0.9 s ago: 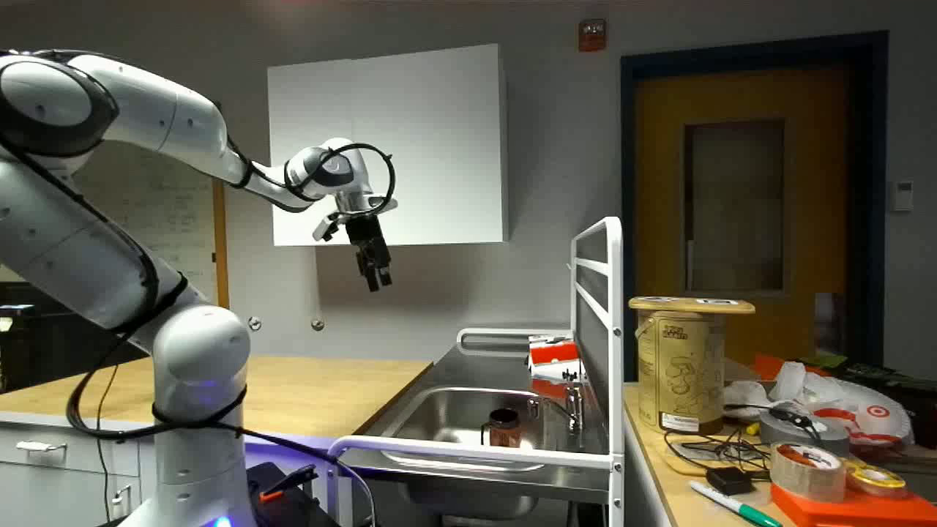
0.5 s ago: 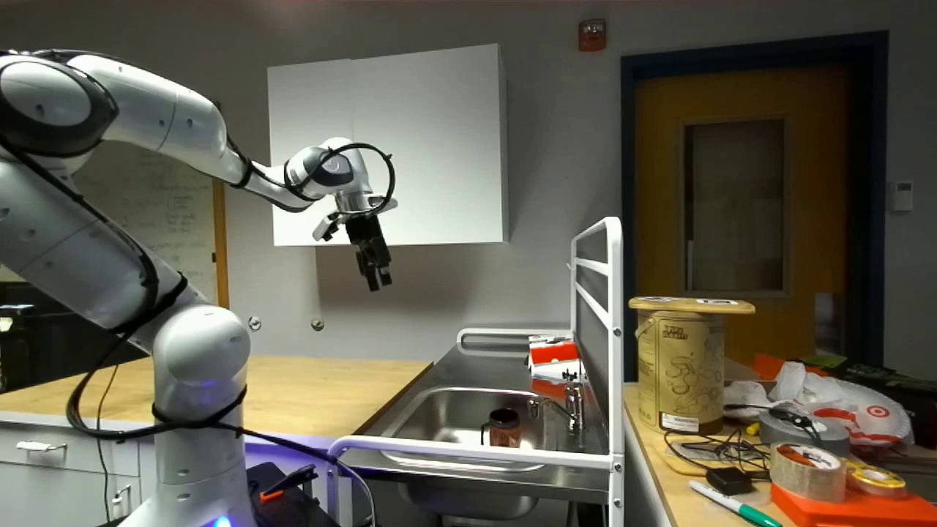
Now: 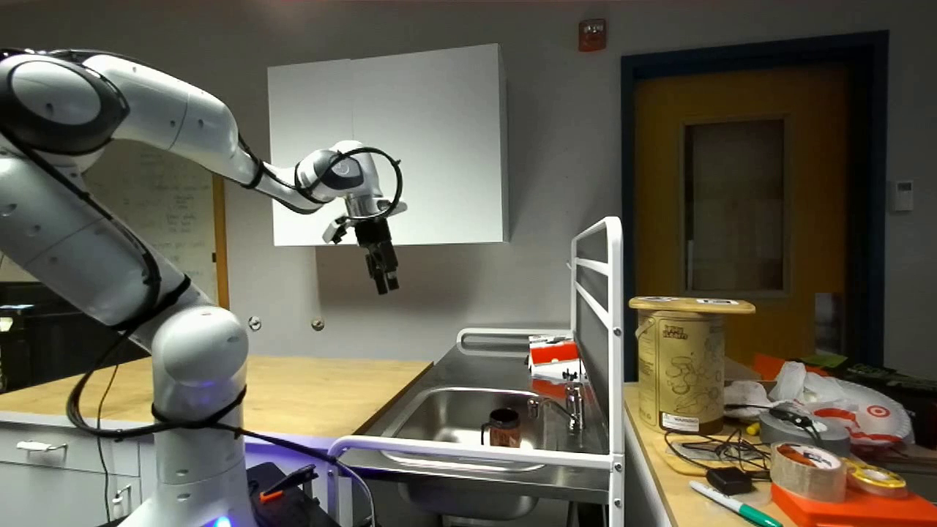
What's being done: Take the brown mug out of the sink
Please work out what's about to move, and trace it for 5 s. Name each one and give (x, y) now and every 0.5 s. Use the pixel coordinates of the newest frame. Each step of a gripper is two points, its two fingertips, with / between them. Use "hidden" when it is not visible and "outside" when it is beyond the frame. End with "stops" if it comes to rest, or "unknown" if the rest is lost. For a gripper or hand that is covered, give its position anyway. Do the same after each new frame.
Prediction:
gripper: (396, 288)/(386, 292) (448, 318)/(439, 317) (484, 346)/(480, 343) (500, 388)/(498, 383) (496, 400)/(495, 394) (500, 409)/(500, 403) (512, 417)/(513, 411) (511, 426)/(513, 421) (508, 423)/(511, 418) (506, 429)/(510, 425) (508, 433)/(511, 429)

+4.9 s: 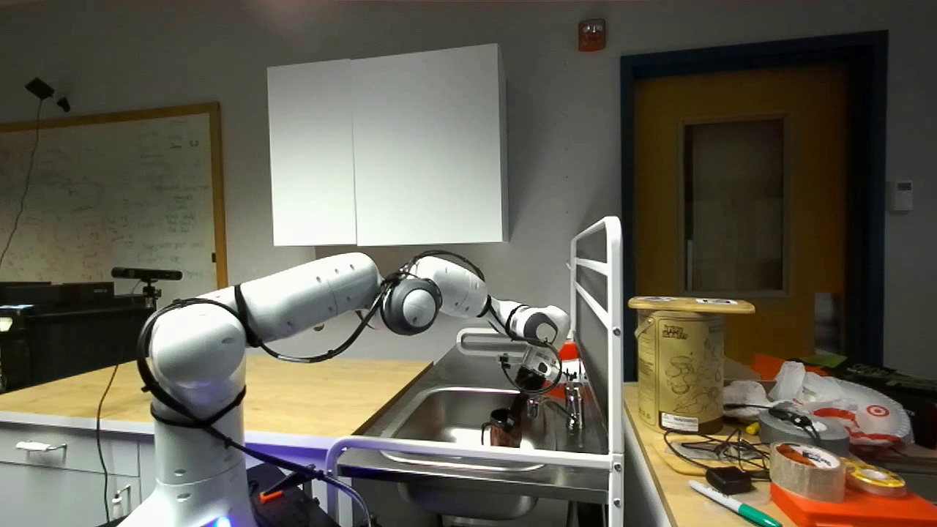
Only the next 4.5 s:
brown mug: (504, 429) (509, 430) (514, 422) (519, 409) (524, 396) (542, 382) (565, 368) (567, 372) (566, 380) (565, 386)
gripper: (508, 433)/(510, 429) (511, 431)/(512, 430) (515, 422)/(515, 421) (519, 413)/(519, 412) (525, 389)/(525, 389) (546, 360)/(547, 360) (565, 355)/(566, 355) (566, 368)/(567, 367) (563, 377)/(564, 376) (562, 380)/(564, 379)

